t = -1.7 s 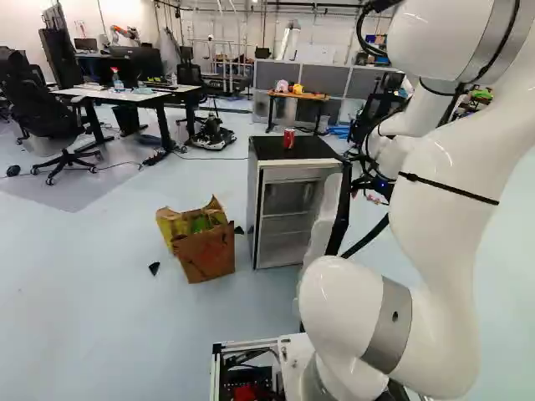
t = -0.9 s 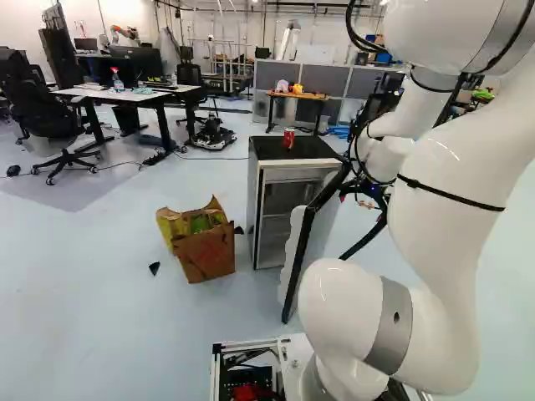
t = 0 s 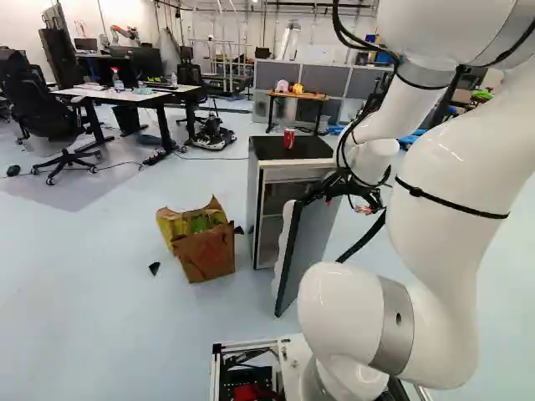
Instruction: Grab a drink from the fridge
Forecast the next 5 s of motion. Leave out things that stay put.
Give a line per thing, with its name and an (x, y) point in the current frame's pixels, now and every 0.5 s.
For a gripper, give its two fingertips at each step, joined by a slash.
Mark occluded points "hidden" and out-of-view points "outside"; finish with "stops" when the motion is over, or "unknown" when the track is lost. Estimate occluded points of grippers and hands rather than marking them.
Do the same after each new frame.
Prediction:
black mini fridge door: (309, 236) (308, 235) (306, 234) (305, 233) (303, 231) (302, 230) (300, 228) (299, 226) (299, 224) stops
robot's right gripper: (329, 203)/(364, 212) (322, 204)/(356, 205) (316, 204)/(348, 199) (311, 203)/(342, 196) (306, 202)/(336, 194) (302, 199)/(331, 191) (299, 197)/(327, 188) (296, 195)/(325, 187) (294, 193)/(322, 186) (292, 192)/(320, 186) (289, 189)/(318, 185)

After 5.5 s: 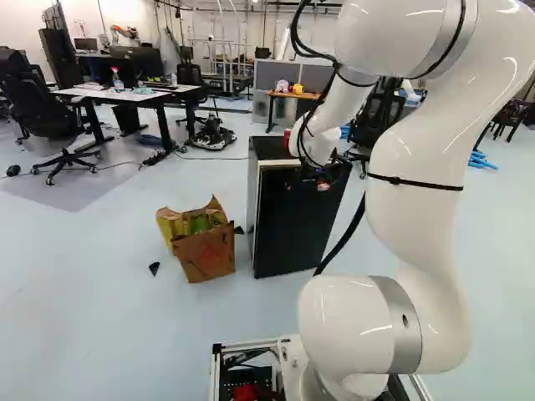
robot's right gripper: (288, 187)/(317, 185) (288, 183)/(316, 181) (288, 182)/(316, 180) (288, 187)/(317, 186) (288, 183)/(316, 182) (288, 181)/(316, 180) (288, 187)/(318, 186) (287, 181)/(317, 180) (285, 166)/(316, 165) (285, 148)/(316, 147) (284, 139)/(315, 138)

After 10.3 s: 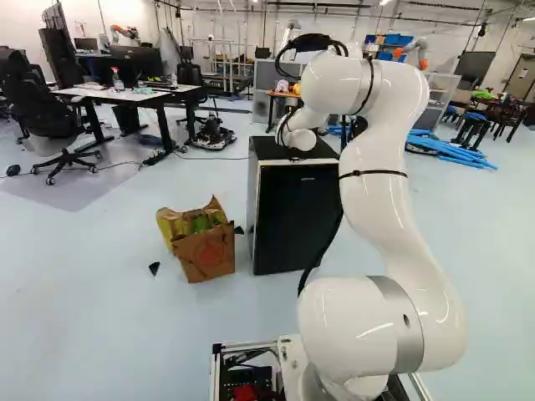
robot's right gripper: (281, 133)/(305, 136) (286, 133)/(299, 135) (288, 132)/(297, 134) (289, 126)/(298, 127) (289, 122)/(299, 123) (289, 122)/(299, 123) (288, 123)/(298, 124) (287, 126)/(298, 127) (286, 132)/(297, 133) (285, 144)/(297, 145) (284, 158)/(297, 159)

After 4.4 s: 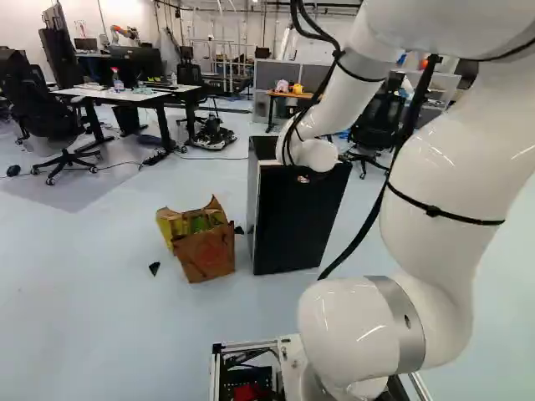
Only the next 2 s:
red soda can: hidden hidden (293, 174) (294, 182) (295, 187)
robot's right gripper: (285, 141)/(297, 142) (284, 155)/(297, 156) (284, 168)/(297, 168) (284, 177)/(298, 177) (284, 180)/(298, 180)

